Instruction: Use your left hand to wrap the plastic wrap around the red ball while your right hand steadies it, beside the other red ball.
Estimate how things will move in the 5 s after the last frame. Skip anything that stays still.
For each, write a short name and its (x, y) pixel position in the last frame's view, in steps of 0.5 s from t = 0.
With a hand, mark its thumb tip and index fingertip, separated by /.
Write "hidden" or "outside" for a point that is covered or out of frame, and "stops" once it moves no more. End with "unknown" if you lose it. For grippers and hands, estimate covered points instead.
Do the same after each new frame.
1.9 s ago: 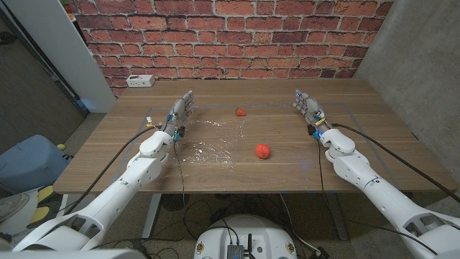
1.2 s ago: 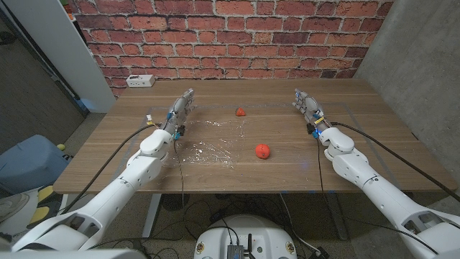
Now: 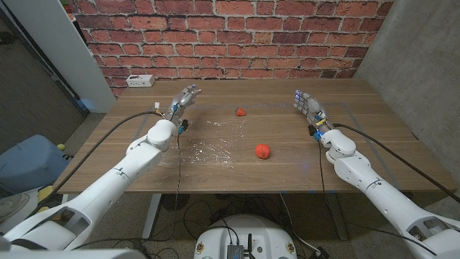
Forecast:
left robot hand: (201, 90)/(195, 85) (210, 91)/(203, 84) (218, 91)/(211, 83) (224, 93)/(219, 85) (228, 96)/(226, 92) (230, 99)/(231, 99) (232, 100)/(234, 101) (233, 102)/(236, 107) (233, 104)/(238, 109) (234, 106)/(240, 110) (235, 109)/(242, 114)
right robot hand: (295, 105)/(297, 91) (296, 107)/(299, 93) (297, 108)/(300, 94) (296, 107)/(300, 93) (297, 107)/(301, 93) (298, 107)/(302, 93) (300, 108)/(304, 94) (302, 109)/(306, 95) stops

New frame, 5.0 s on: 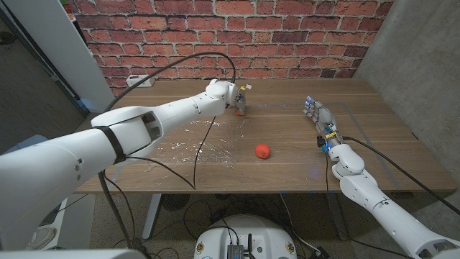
small red strawberry-shaped ball: (240, 112) (240, 112) (240, 112) hidden hidden (238, 117) (232, 121) (225, 126) (216, 132) (211, 134) (206, 136)
left robot hand: (235, 109)/(242, 114) (236, 110)/(243, 115) (236, 112)/(241, 117) (235, 112)/(240, 117) (235, 112)/(239, 117) (234, 115)/(240, 118) (228, 120)/(234, 121) (220, 125)/(227, 126) (211, 131)/(218, 132) (206, 134)/(212, 136) (201, 136)/(207, 140)
right robot hand: (304, 111)/(308, 98) (305, 112)/(309, 99) (305, 112)/(309, 99) (304, 112)/(308, 99) (303, 111)/(307, 98) (298, 110)/(301, 97) (293, 108)/(296, 95) (289, 107)/(291, 94) (283, 108)/(284, 94) (281, 108)/(281, 95) (278, 109)/(278, 96)

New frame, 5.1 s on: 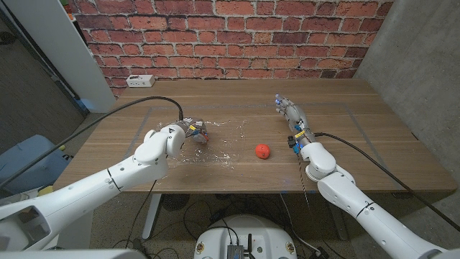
left robot hand: (201, 137)/(206, 140) (191, 134)/(193, 134) (181, 131)/(180, 129) (172, 129)/(167, 124) (162, 128)/(153, 124) (152, 127)/(139, 124) (150, 125)/(137, 121) (151, 124)/(140, 120) (154, 124)/(144, 121) (157, 124)/(148, 120) (164, 120)/(156, 115)
right robot hand: (277, 109)/(277, 96) (277, 109)/(276, 97) (276, 110)/(274, 97) (275, 111)/(272, 100) (276, 113)/(272, 102) (277, 115)/(272, 105) (278, 117)/(273, 106) (279, 117)/(275, 107) (280, 118)/(277, 107) stops

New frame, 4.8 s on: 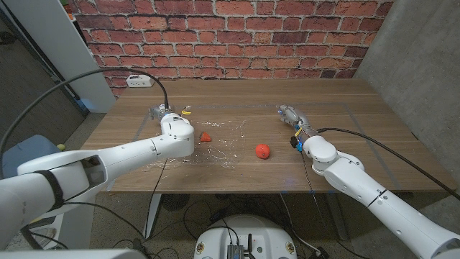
clear plastic wrap: (198, 143) (202, 141) (206, 140) (210, 139) (213, 138) (216, 139) (219, 139) (221, 140) (223, 141) stops
left robot hand: (160, 122)/(152, 118) (172, 116)/(162, 110) (187, 112)/(180, 107) (201, 111)/(203, 110) (213, 108)/(218, 109) (222, 110)/(228, 111) (230, 114)/(236, 115) (237, 120)/(243, 121) (243, 126)/(249, 127) (248, 129)/(257, 128) (255, 127)/(262, 126)
right robot hand: (282, 119)/(278, 109) (284, 121)/(280, 109) (283, 123)/(279, 112) (283, 125)/(277, 114) (282, 125)/(277, 114) (284, 126)/(279, 115) (286, 127)/(281, 115) stops

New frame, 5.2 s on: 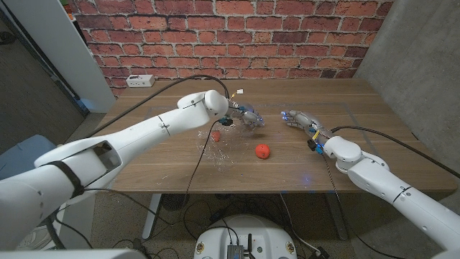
left robot hand: (259, 125)/(264, 124) (261, 117)/(262, 110) (242, 113)/(243, 110) (233, 121)/(230, 115) (229, 131)/(223, 120) (221, 139)/(222, 127) (217, 145)/(221, 133) (218, 141)/(219, 130) (223, 135)/(217, 125) (223, 136)/(219, 127) (222, 138)/(224, 133)
right robot hand: (287, 124)/(282, 113) (284, 122)/(279, 111) (281, 120)/(274, 110) (279, 120)/(269, 111) (275, 120)/(265, 112) stops

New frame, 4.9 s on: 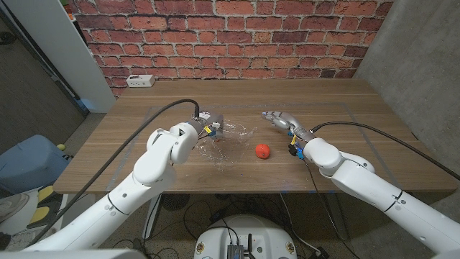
small red strawberry-shaped ball: (215, 136) hidden hidden hidden (223, 142) stops
left robot hand: (220, 137)/(221, 132) (231, 142)/(233, 139) (238, 151)/(239, 147) (242, 150)/(245, 150) (240, 142)/(246, 137) (228, 132)/(238, 123) (219, 132)/(230, 121) (212, 137)/(224, 123) (210, 144)/(222, 128) (212, 154)/(222, 130) (213, 163)/(221, 132)
right robot hand: (272, 122)/(262, 114) (273, 122)/(264, 114) (274, 122)/(264, 114) (273, 121)/(264, 113) (273, 120)/(264, 112) (272, 120)/(264, 113) (270, 124)/(264, 116) (269, 129)/(262, 120) (268, 132)/(262, 123) stops

